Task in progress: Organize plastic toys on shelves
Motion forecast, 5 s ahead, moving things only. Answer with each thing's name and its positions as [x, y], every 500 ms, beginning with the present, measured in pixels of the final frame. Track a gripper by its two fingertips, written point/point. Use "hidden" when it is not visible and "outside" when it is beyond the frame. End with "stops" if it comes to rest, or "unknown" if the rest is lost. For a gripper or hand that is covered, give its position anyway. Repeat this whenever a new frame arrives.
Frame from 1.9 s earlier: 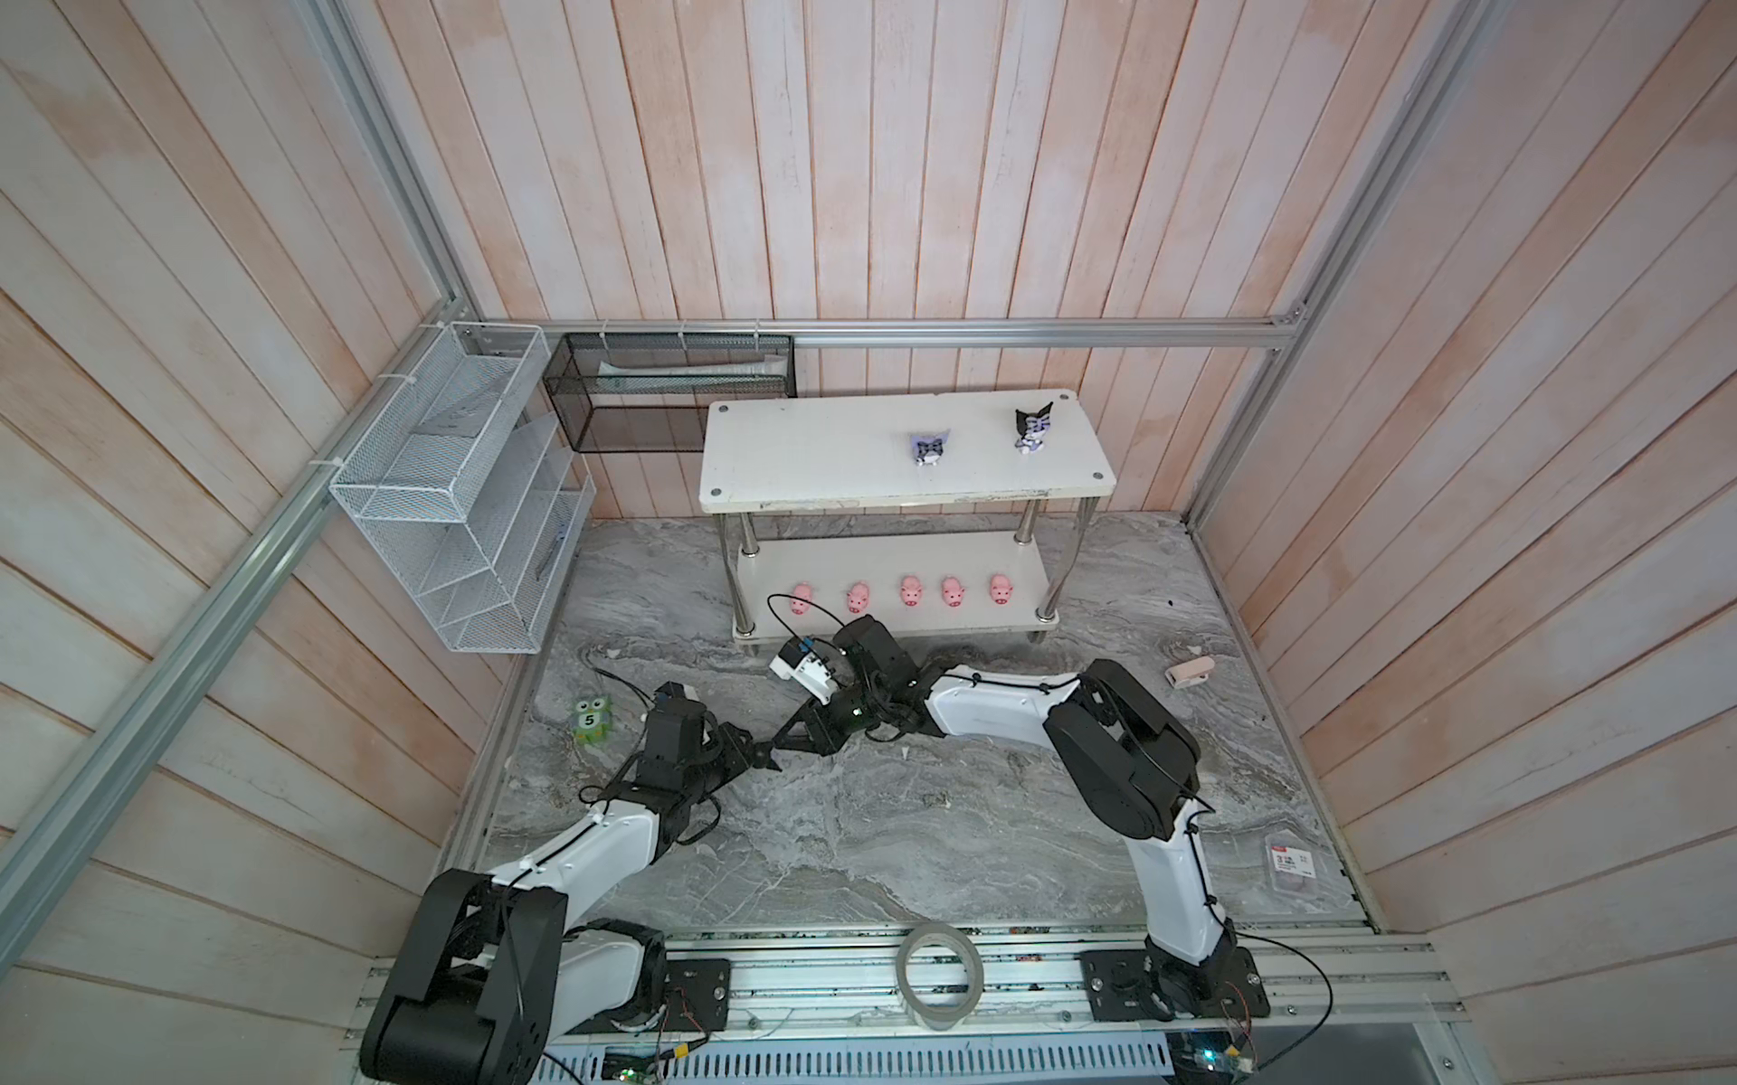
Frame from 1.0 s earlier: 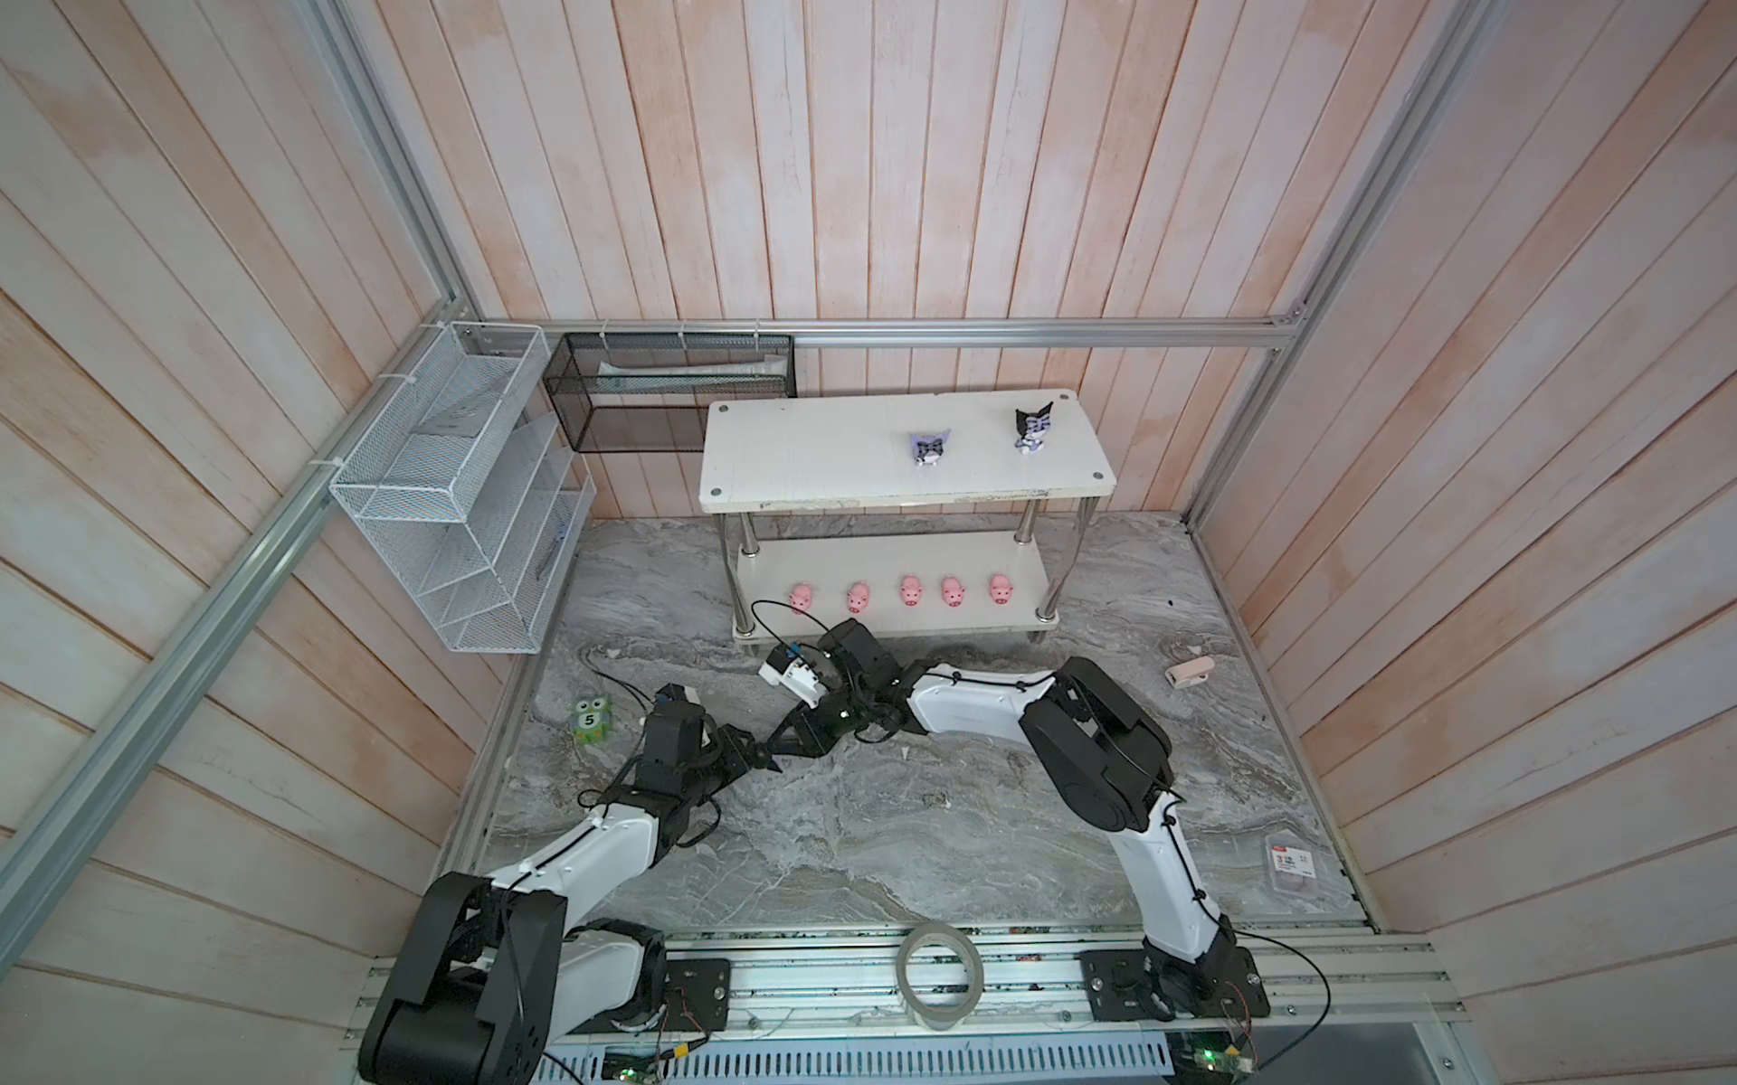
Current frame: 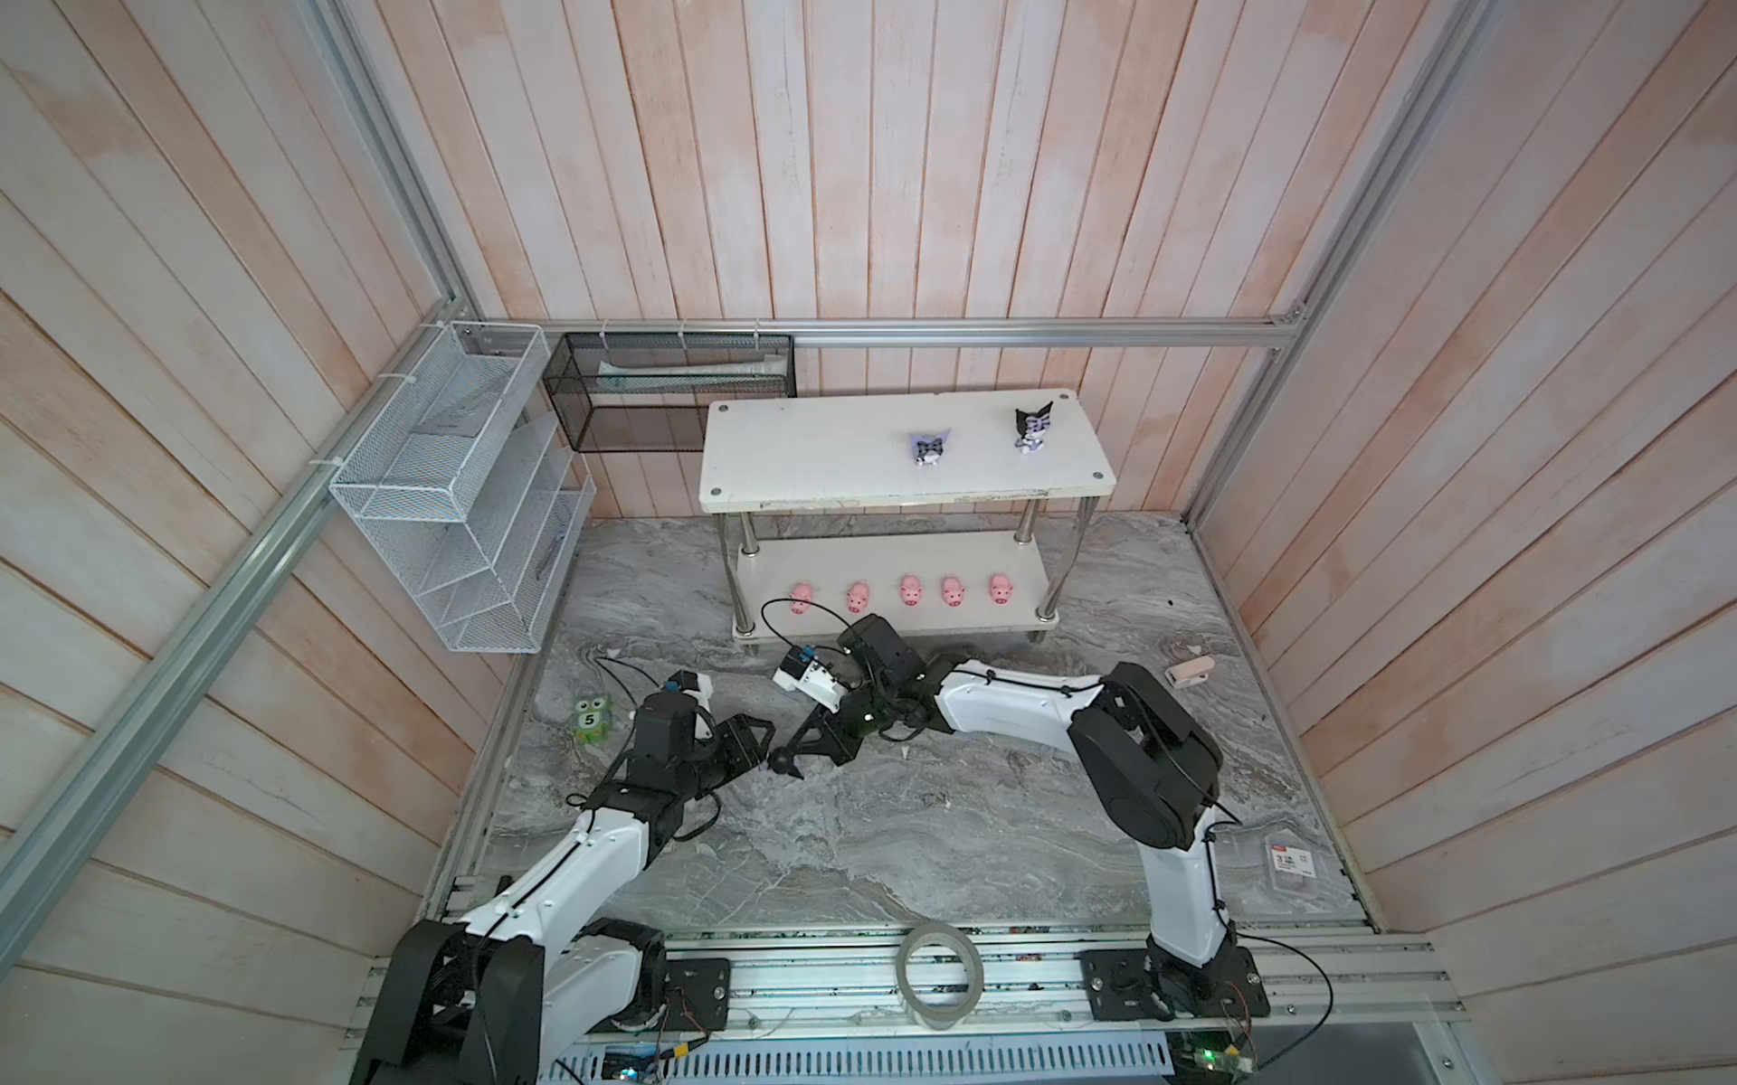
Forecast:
black-eared purple and white figurine: [782, 762] [822, 754] [834, 781] [863, 800] [874, 797] [877, 795] [877, 797] [877, 795] [877, 781] [878, 764] [879, 748]
robot's left gripper: [749, 743]/[773, 728] [792, 727]/[815, 723] [838, 735]/[851, 747] [860, 761]/[867, 780] [876, 777]/[879, 796] [885, 784]/[886, 796] [891, 782]/[891, 792] [892, 782]/[894, 789] [893, 777]/[895, 784] [892, 759]/[897, 766] [888, 736]/[897, 742]
robot's right gripper: [790, 748]/[790, 748] [833, 742]/[833, 741] [855, 760]/[854, 759] [883, 781]/[882, 780] [890, 774]/[889, 773] [891, 774]/[891, 773] [889, 773]/[889, 772] [888, 768]/[887, 766] [886, 761]/[886, 760] [885, 743]/[885, 742] [884, 721]/[884, 720]

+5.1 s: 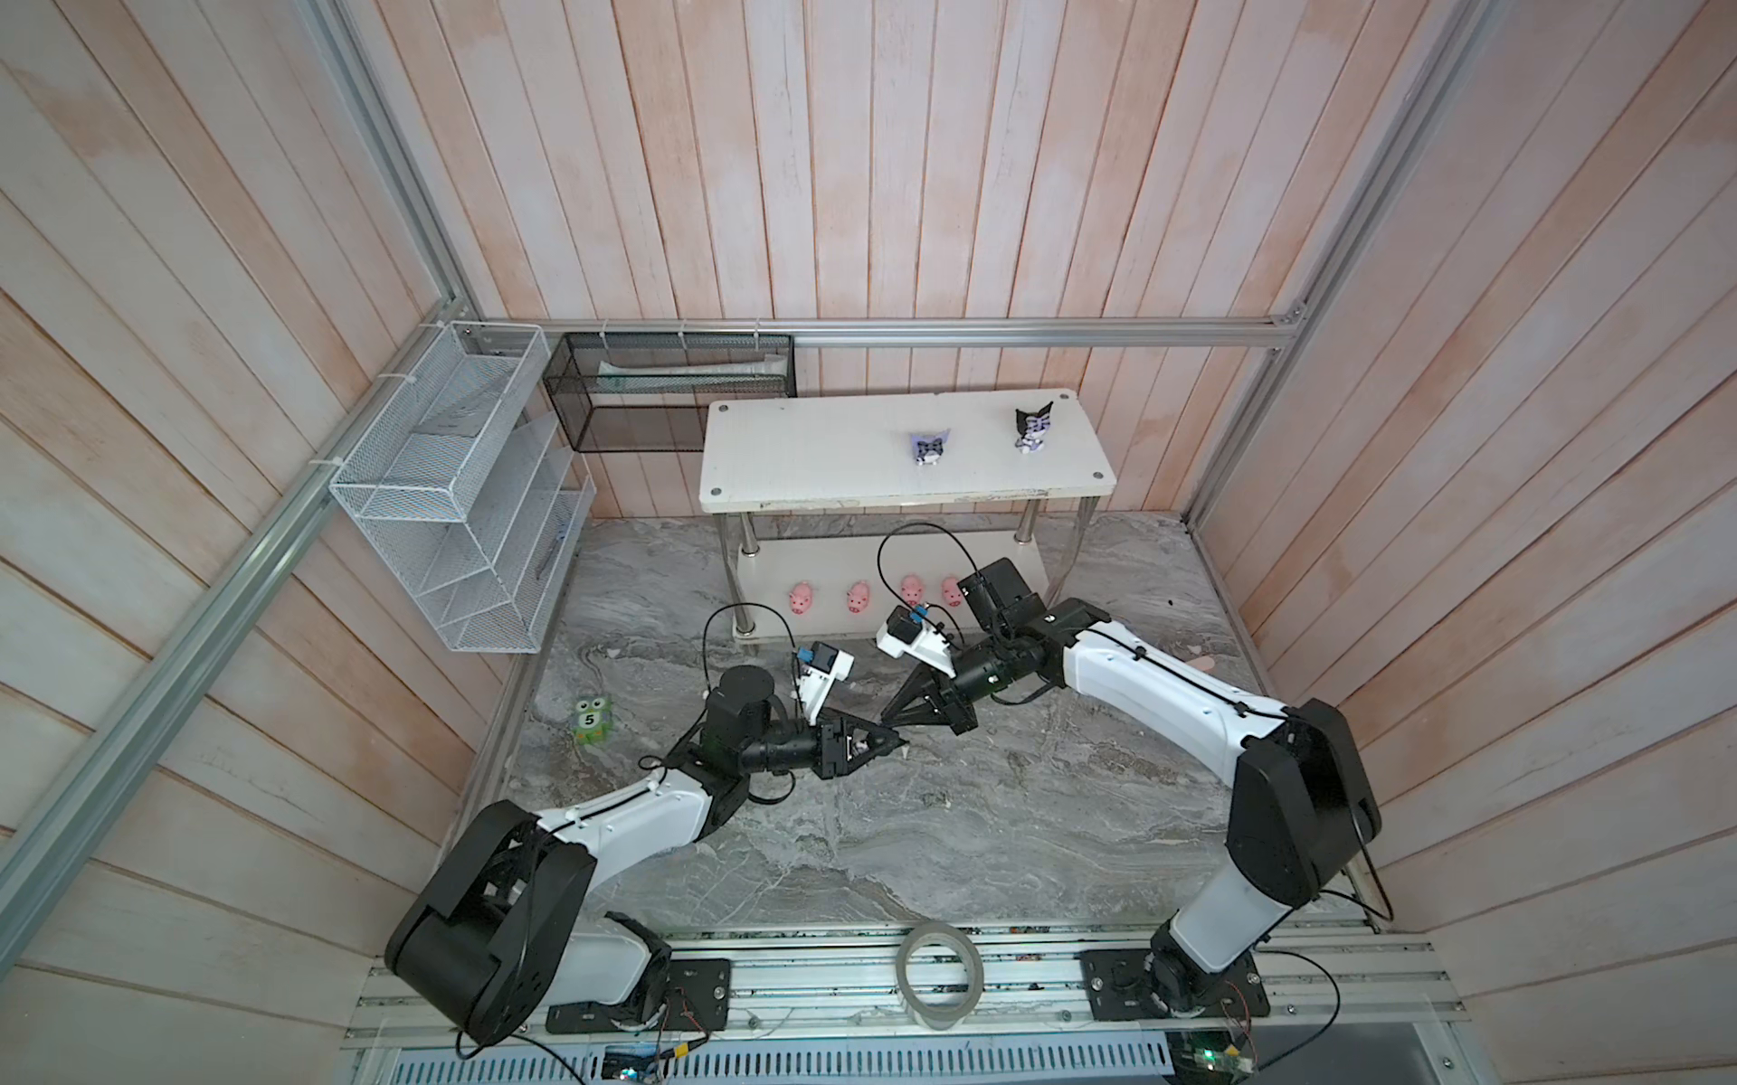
black-eared purple and white figurine: [879, 746] [871, 741] [863, 735] [832, 717] [844, 716] hidden hidden hidden hidden hidden hidden
robot's left gripper: [888, 735]/[898, 741] [888, 746]/[898, 751] [867, 727]/[881, 732] [826, 701]/[846, 707] [829, 685]/[852, 694] [845, 707]/[868, 719] [858, 724]/[881, 740] stops
robot's right gripper: [884, 719]/[884, 718] [891, 689]/[892, 682] [905, 688]/[908, 681] [912, 697]/[917, 691] [895, 696]/[898, 693] [890, 707]/[893, 711] [882, 718]/[884, 723] [871, 735]/[873, 736] stops

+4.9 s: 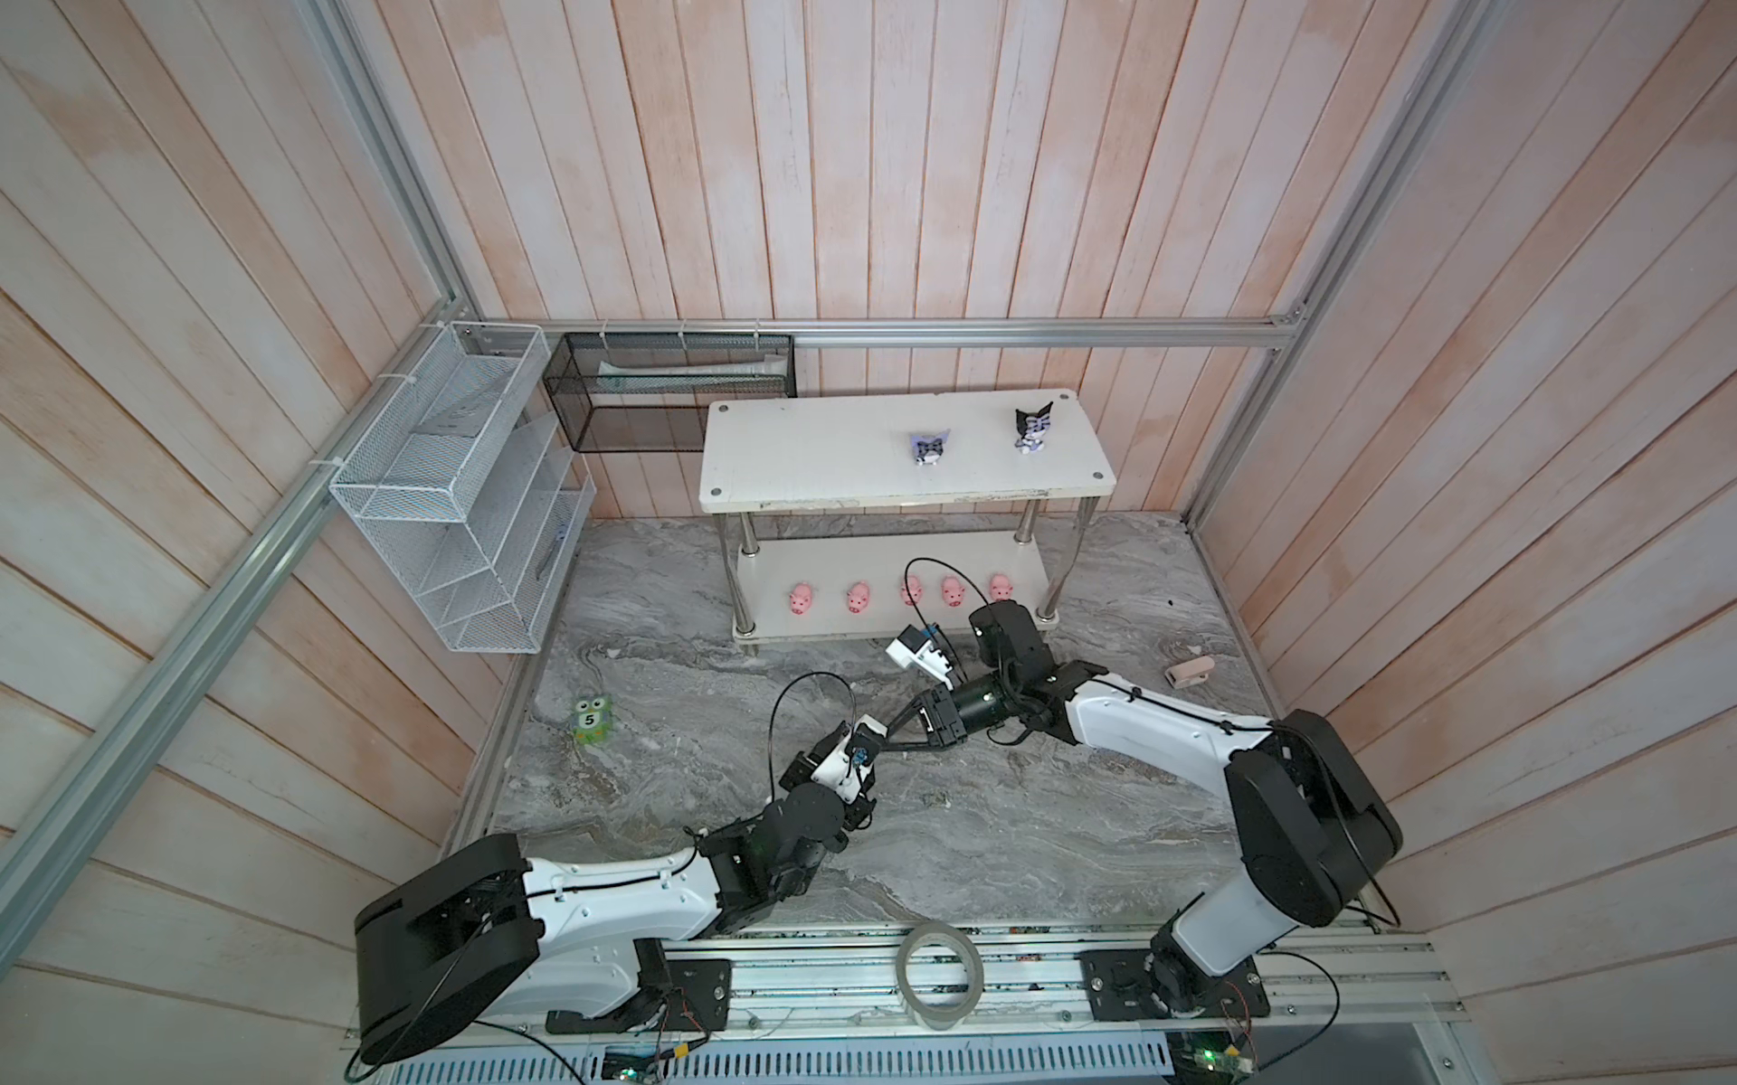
robot's left gripper: [847, 727]/[869, 741] [848, 726]/[869, 740] [849, 728]/[869, 743] [849, 731]/[868, 746] [847, 733]/[867, 748] [852, 745]/[870, 761] [861, 757]/[878, 773] [867, 744]/[900, 772] [829, 717]/[870, 742] [826, 724]/[863, 747] [816, 736]/[850, 753]
robot's right gripper: [876, 745]/[878, 746] [874, 747]/[876, 749] [872, 746]/[874, 748] [871, 749]/[872, 750] [871, 753]/[871, 753] [877, 765]/[877, 765] [886, 776]/[886, 777] [894, 784]/[894, 784] [897, 787]/[897, 787] [900, 769]/[900, 769] [888, 734]/[897, 733]

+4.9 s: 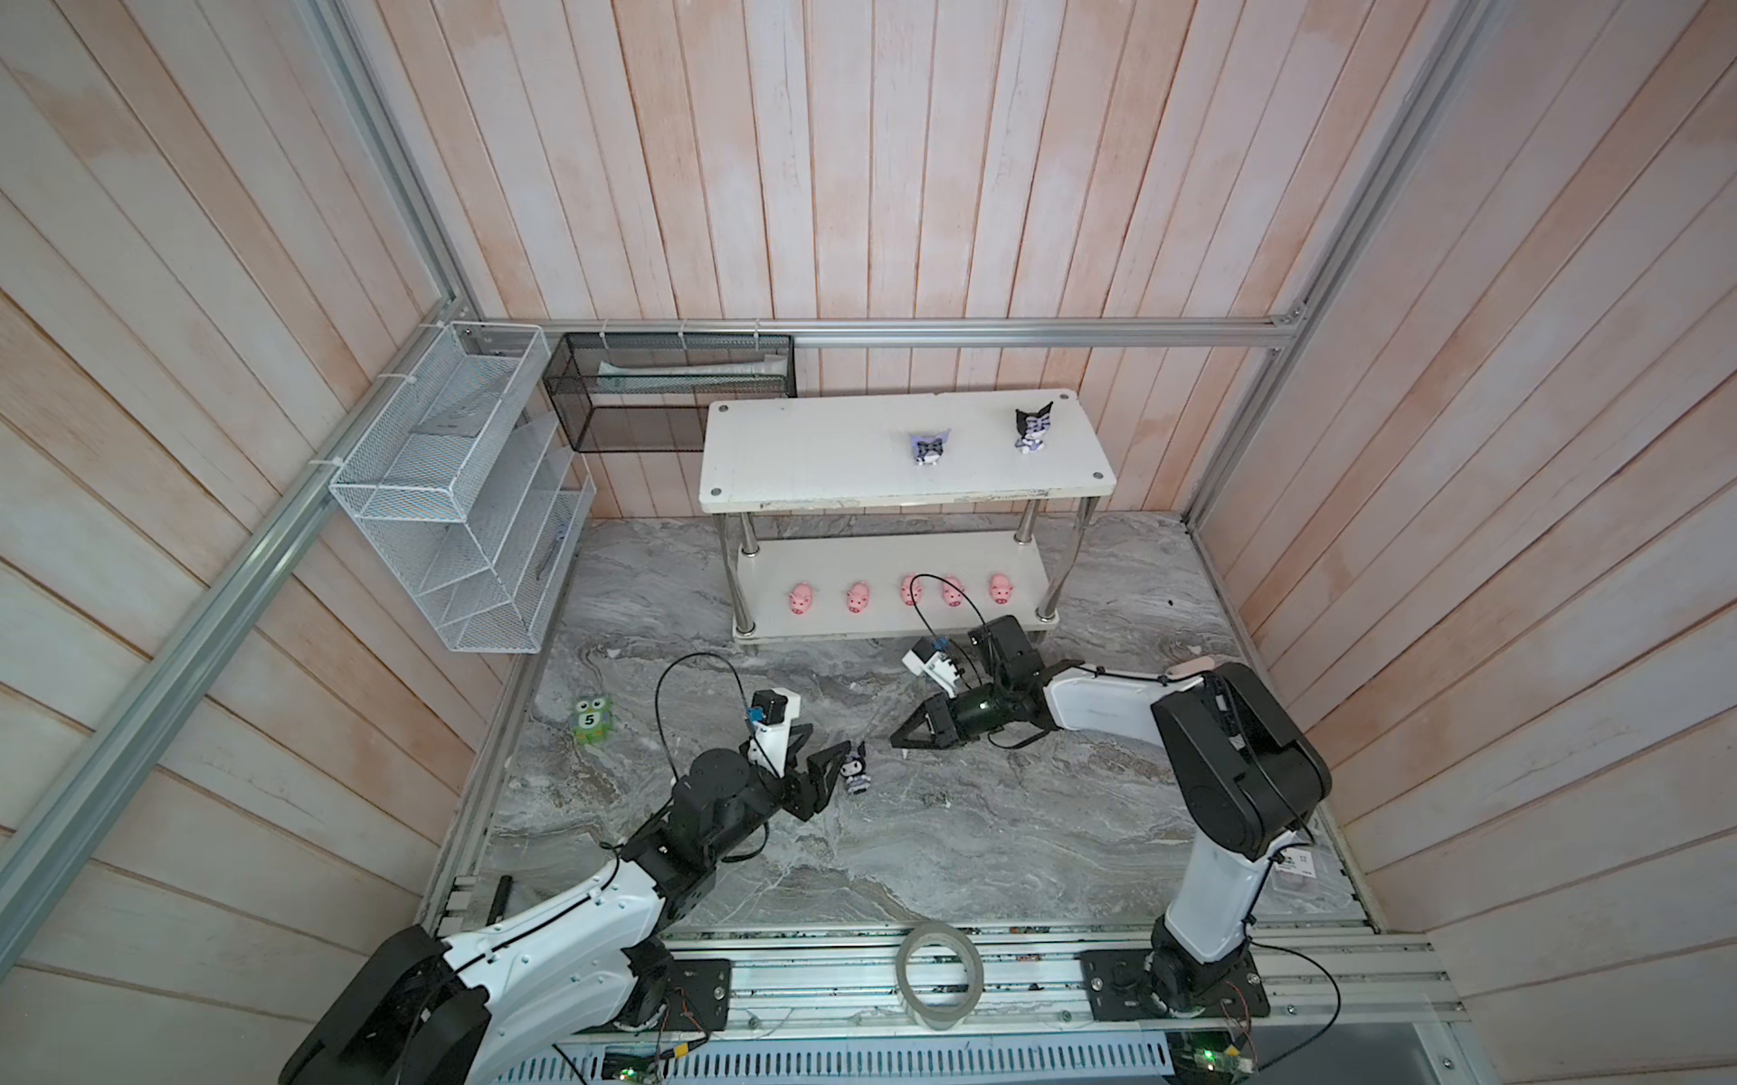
robot's left gripper: [814, 728]/[849, 746] [833, 742]/[874, 751] [840, 749]/[890, 741] [837, 767]/[885, 751] [842, 760]/[887, 748] [835, 773]/[878, 765] [832, 775]/[875, 767] [835, 773]/[877, 766] [840, 773]/[875, 767] [848, 770]/[871, 766] [850, 745]/[874, 743]
robot's right gripper: [892, 743]/[898, 742] [889, 734]/[900, 734] [928, 733]/[942, 732] [957, 735]/[970, 735] stops

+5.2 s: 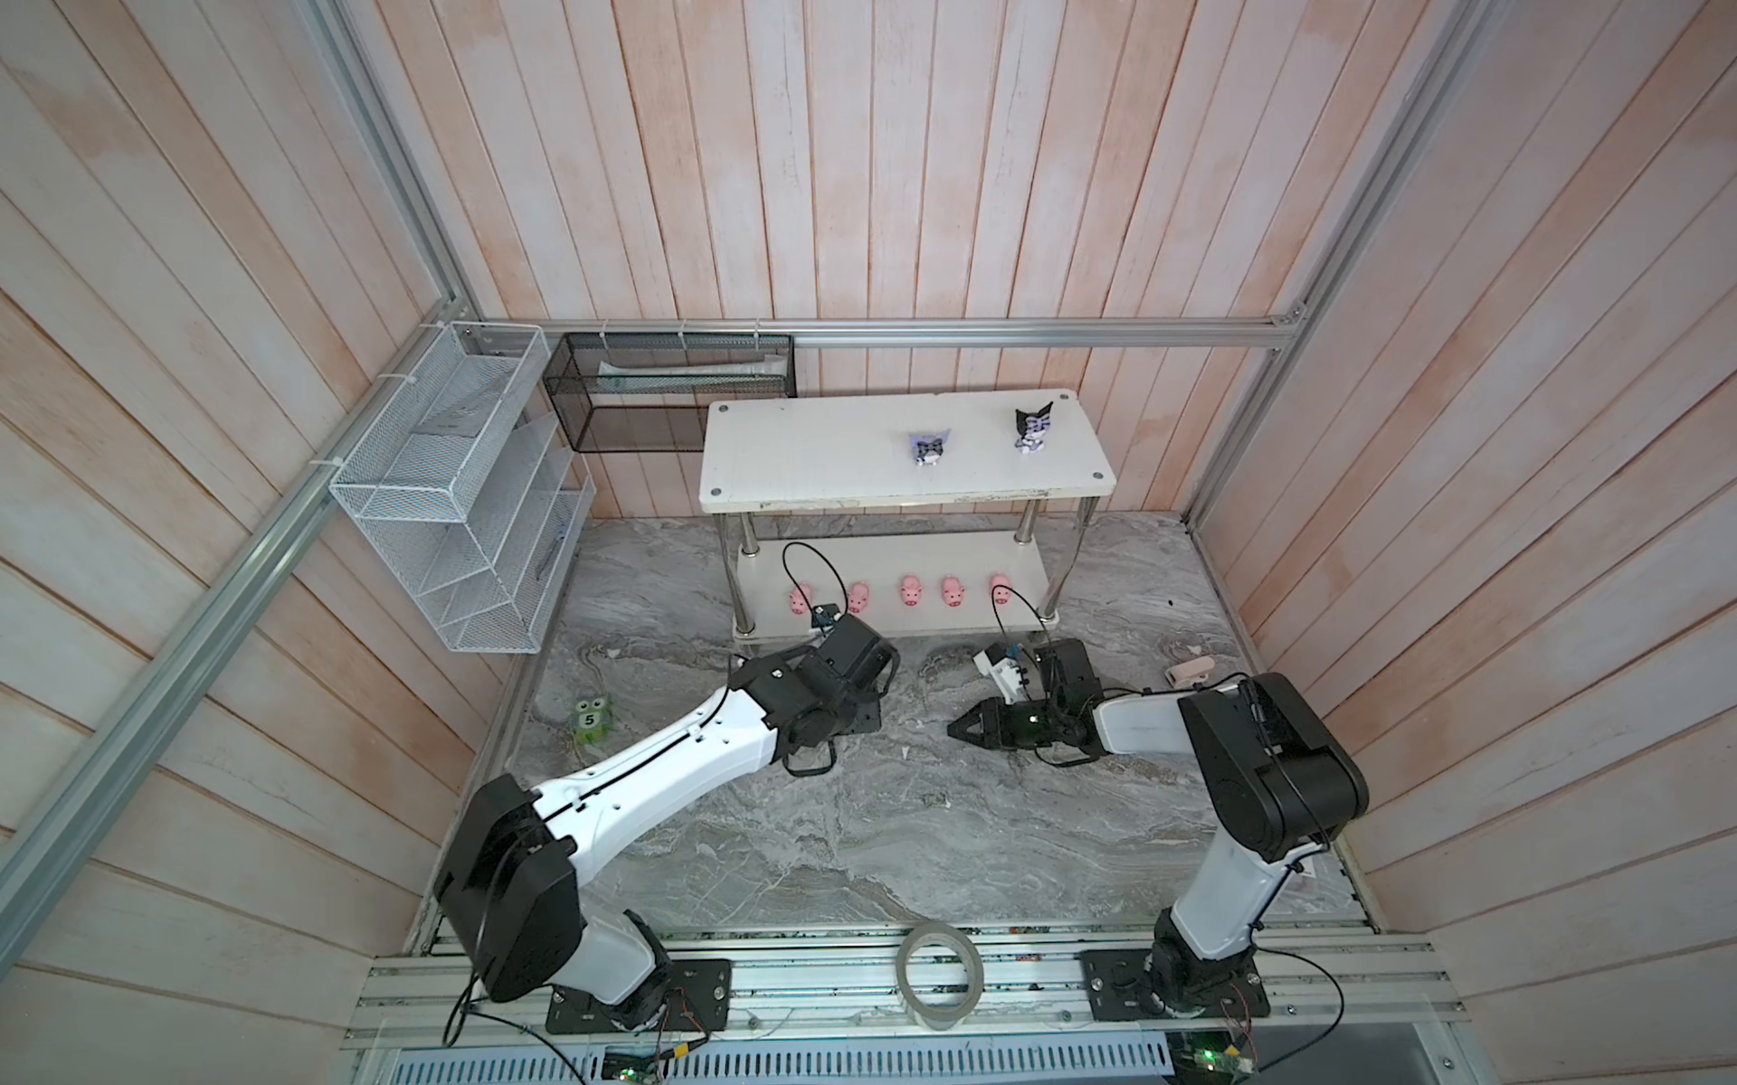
black-eared purple and white figurine: hidden [852, 589] [831, 485] [814, 441] stops
robot's left gripper: [838, 705]/[863, 702] [830, 586]/[858, 587] [813, 455]/[844, 459] [800, 431]/[829, 435] [808, 434]/[835, 438] [805, 434]/[832, 437] [805, 447]/[831, 449] stops

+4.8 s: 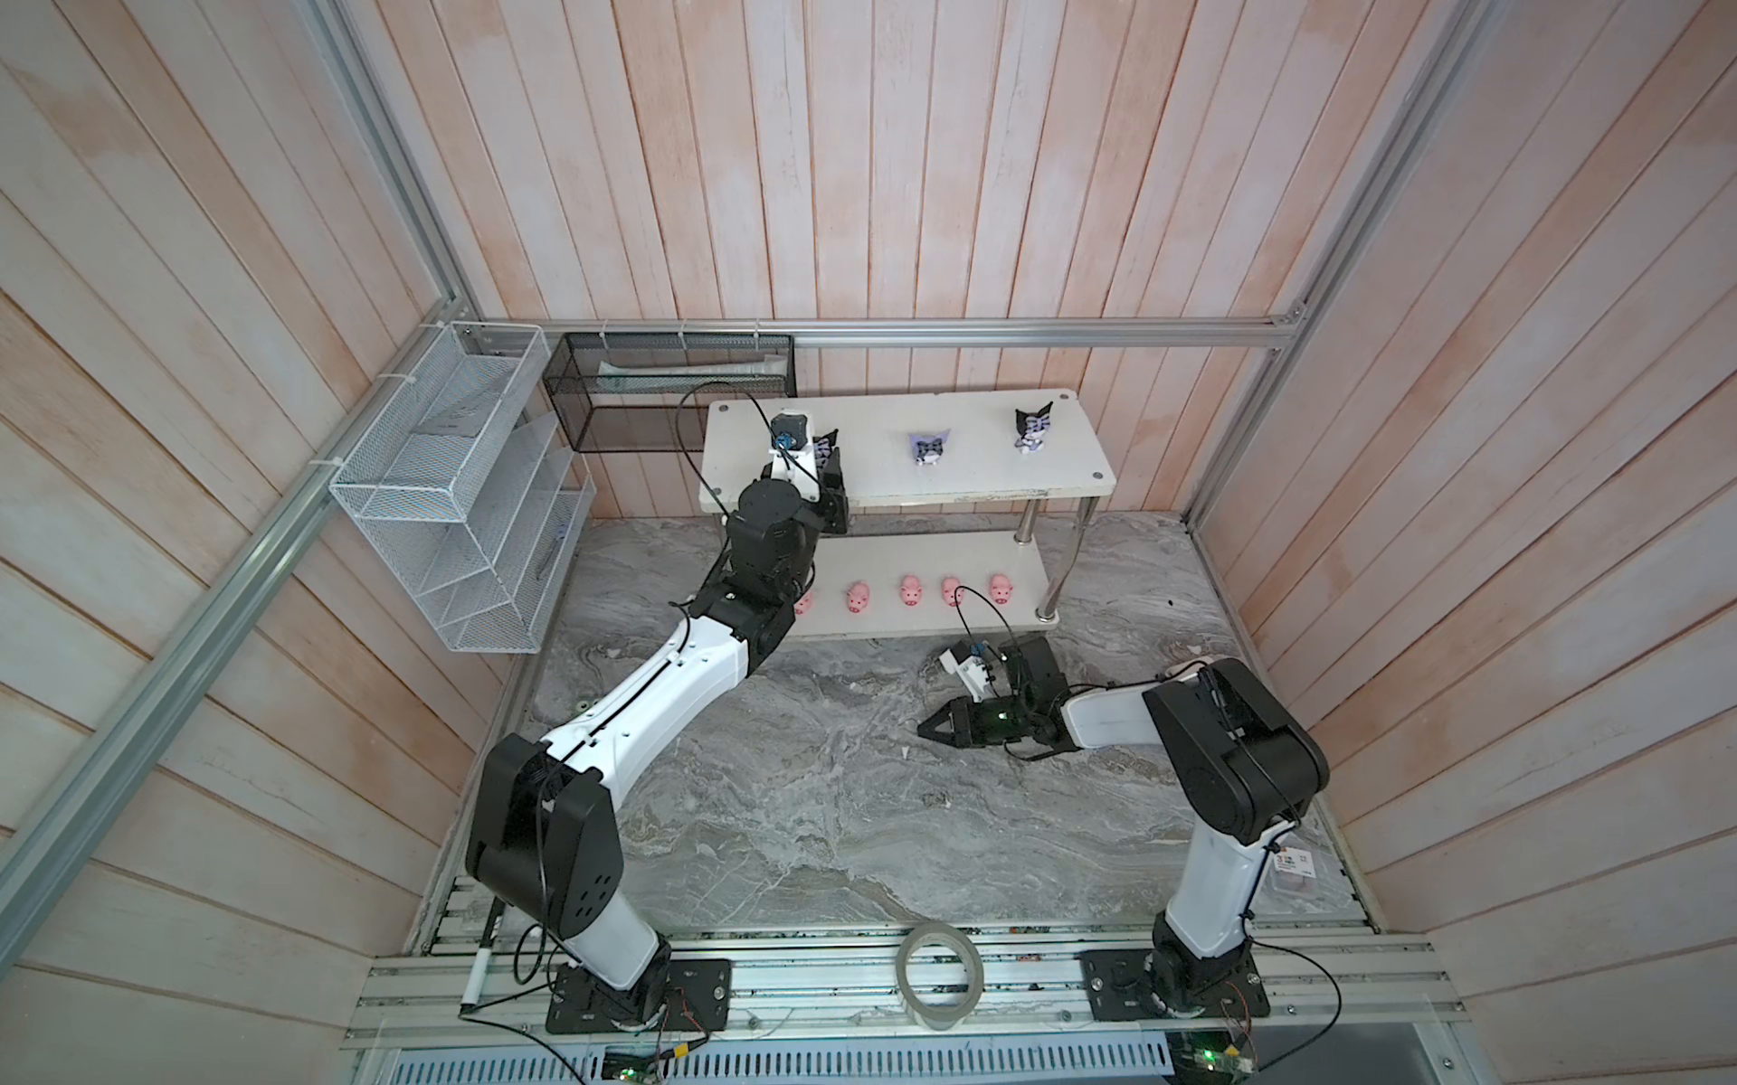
robot's left gripper: [802, 450]/[836, 453] [797, 452]/[842, 456] [781, 460]/[842, 466] [764, 447]/[830, 452] [671, 512]/[745, 512] [627, 604]/[693, 590] [608, 646]/[673, 629] [623, 656]/[690, 645] stops
robot's right gripper: [919, 733]/[925, 733] [919, 733]/[925, 733] [918, 732]/[924, 732] [918, 731]/[924, 731] [944, 739]/[951, 740] [1045, 667]/[1052, 668] [1123, 637]/[1142, 643] [1135, 655]/[1157, 662] [1149, 659]/[1176, 666] [1141, 650]/[1179, 659] [1122, 654]/[1189, 668]

